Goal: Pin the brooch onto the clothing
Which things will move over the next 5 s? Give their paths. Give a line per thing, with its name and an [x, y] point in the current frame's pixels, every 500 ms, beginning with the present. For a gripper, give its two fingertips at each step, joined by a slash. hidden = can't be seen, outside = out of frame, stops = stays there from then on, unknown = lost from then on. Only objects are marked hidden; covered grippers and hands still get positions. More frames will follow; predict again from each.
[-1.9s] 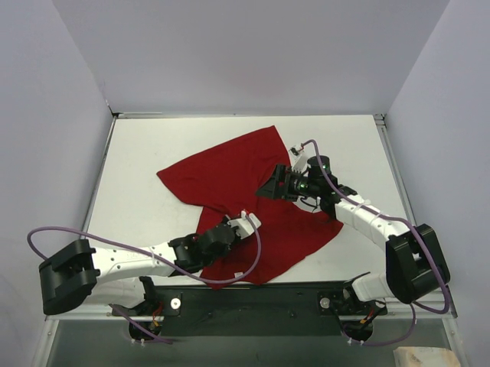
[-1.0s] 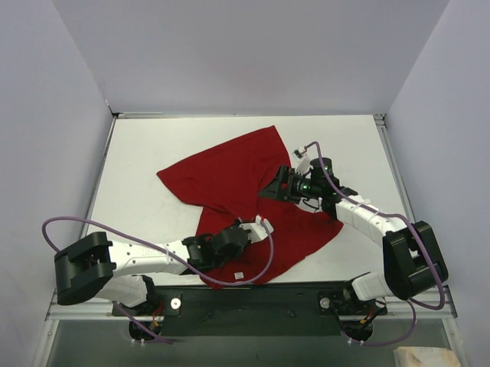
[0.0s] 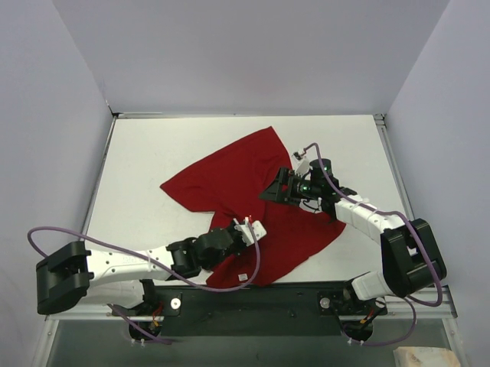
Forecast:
red T-shirt: [252, 207] [253, 208] [254, 209] [255, 210] [256, 210] [257, 211] [257, 212] [258, 213] stops
round brooch: hidden hidden [244, 211] [242, 211] [238, 210] [234, 210] stops
left gripper: [235, 221]/[237, 224] [238, 217]/[239, 220] [240, 213]/[241, 216] [239, 211]/[240, 214] [235, 210]/[235, 213] [231, 209]/[231, 212] stops
right gripper: [260, 196]/[263, 199] [257, 200]/[259, 204] [253, 205]/[255, 208] [248, 207]/[250, 211] [242, 208]/[244, 211] [236, 208]/[238, 212] [234, 208]/[236, 212] [235, 210]/[236, 214] stops

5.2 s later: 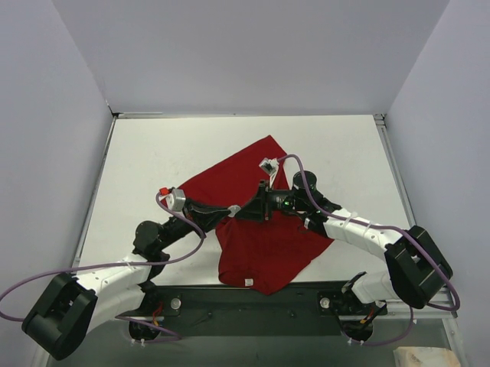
left gripper: [230, 209]/[230, 213] [230, 209]/[230, 213] [230, 209]/[230, 212] [230, 207]/[230, 210] [231, 203]/[231, 206] [231, 202]/[231, 205] [229, 203]/[229, 206] [226, 204]/[226, 207] [227, 213]/[227, 215] [225, 212]/[224, 217] [221, 195]/[214, 213]
right gripper: [235, 214]/[236, 217] [235, 214]/[236, 217] [234, 213]/[235, 216] [233, 212]/[234, 215] [233, 208]/[234, 211] [234, 207]/[234, 210] [232, 206]/[232, 209] [230, 206]/[231, 209] [235, 197]/[237, 199] [241, 194]/[245, 198] [247, 181]/[258, 188]

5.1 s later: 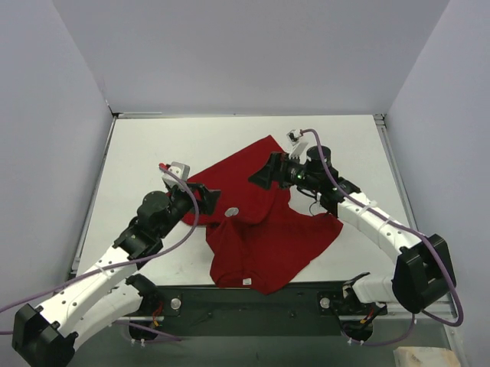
red T-shirt: [253, 216] [253, 216] [253, 216] [253, 216] [254, 216] [254, 216] [254, 214] [252, 207] [249, 175] [247, 135] [248, 165]
round brooch: [232, 212] [232, 212] [232, 212] [232, 212] [232, 212] [232, 212] [232, 211] [231, 209] [226, 195] [219, 174] [205, 222]
left gripper: [220, 192]/[212, 212] [204, 193]/[195, 210] [188, 193]/[179, 208] [172, 194]/[162, 206] [173, 188]/[167, 196] [174, 182]/[173, 186] [179, 167]/[177, 171] [177, 144]/[175, 147] [163, 110]/[162, 113] [143, 82]/[141, 86] [128, 84]/[127, 88]
right gripper: [248, 179]/[260, 186] [255, 164]/[269, 171] [262, 149]/[278, 156] [269, 134]/[287, 140] [267, 133]/[282, 141] [264, 132]/[277, 142] [267, 140]/[271, 143] [272, 131]/[274, 134] [308, 109]/[310, 113] [357, 96]/[358, 101] [376, 105]/[378, 110]

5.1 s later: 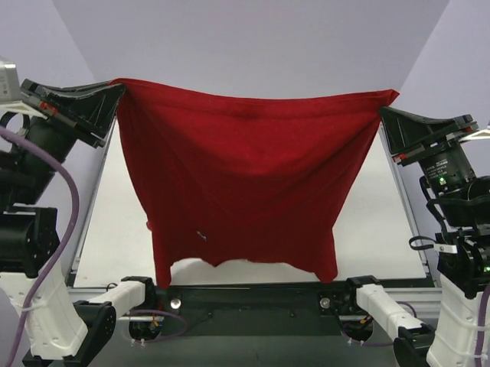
red T-shirt: [248, 174] [246, 172] [247, 164] [251, 145] [246, 178] [246, 187] [251, 135] [245, 164] [240, 193] [241, 199] [243, 199]
round brooch: [201, 236] [209, 216] [213, 198] [210, 186] [206, 221] [208, 228] [216, 166] [204, 207] [199, 251] [203, 242] [207, 222]
left gripper: [124, 85]/[123, 89] [150, 85]/[149, 89] [156, 85]/[156, 89] [120, 86]/[120, 90] [132, 83]/[131, 87] [160, 84]/[159, 88] [130, 87]/[129, 91] [112, 96]/[111, 101] [131, 98]/[130, 102] [157, 108]/[156, 111] [180, 118]/[179, 121]
right gripper: [381, 108]/[382, 112] [348, 97]/[349, 102] [337, 92]/[339, 96] [375, 98]/[376, 102] [362, 99]/[363, 103] [332, 96]/[333, 99] [366, 102]/[367, 106] [379, 117]/[380, 121] [356, 119]/[358, 123] [328, 120]/[330, 123] [303, 120]/[305, 123]

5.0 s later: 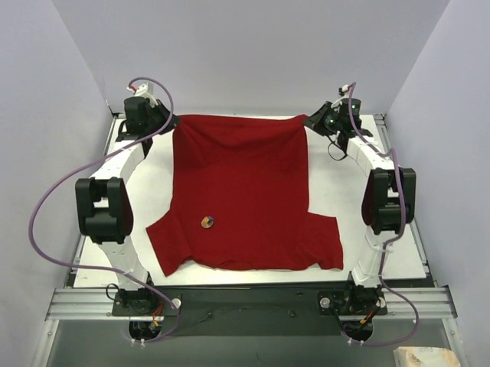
red T-shirt: [243, 200] [243, 176] [244, 125] [243, 163] [241, 197] [241, 210] [241, 212] [241, 219] [241, 209] [243, 203] [243, 204]
round brooch: [207, 222] [210, 206] [213, 168] [204, 205] [195, 243] [196, 262] [204, 262] [213, 240] [212, 228] [214, 217] [214, 215]
left gripper: [179, 119]/[178, 122] [174, 99]/[173, 102] [141, 71]/[140, 75] [122, 103]/[121, 107] [100, 127]/[102, 133] [108, 118]/[109, 123] [139, 100]/[139, 105] [179, 124]/[178, 127] [189, 125]/[187, 128] [188, 110]/[190, 118] [178, 96]/[194, 118]
right gripper: [303, 121]/[305, 124] [312, 105]/[313, 109] [346, 83]/[348, 87] [365, 118]/[365, 123] [382, 138]/[381, 143] [379, 135]/[377, 140] [353, 123]/[353, 127] [308, 127]/[310, 130] [298, 122]/[300, 125] [300, 115]/[304, 120] [306, 112]/[318, 126]

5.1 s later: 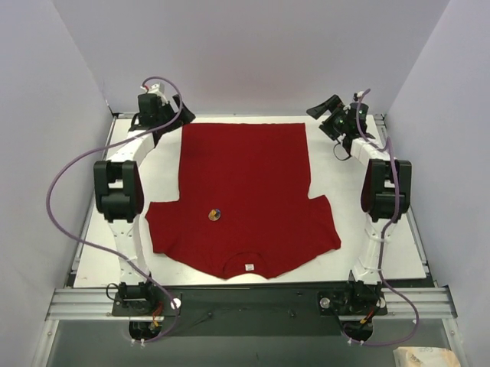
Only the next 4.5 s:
left gripper: [177, 95]/[194, 118] [165, 147]/[184, 156] [153, 203]/[174, 197] [154, 210]/[160, 210] [152, 209]/[157, 210] stops
right gripper: [307, 112]/[320, 127] [313, 147]/[327, 159] [319, 186]/[334, 193] [320, 201]/[335, 214] [314, 205]/[321, 211] [304, 205]/[313, 208] [302, 211]/[318, 216] [320, 228]/[329, 234] [334, 232]/[336, 235] [346, 229]/[348, 232]

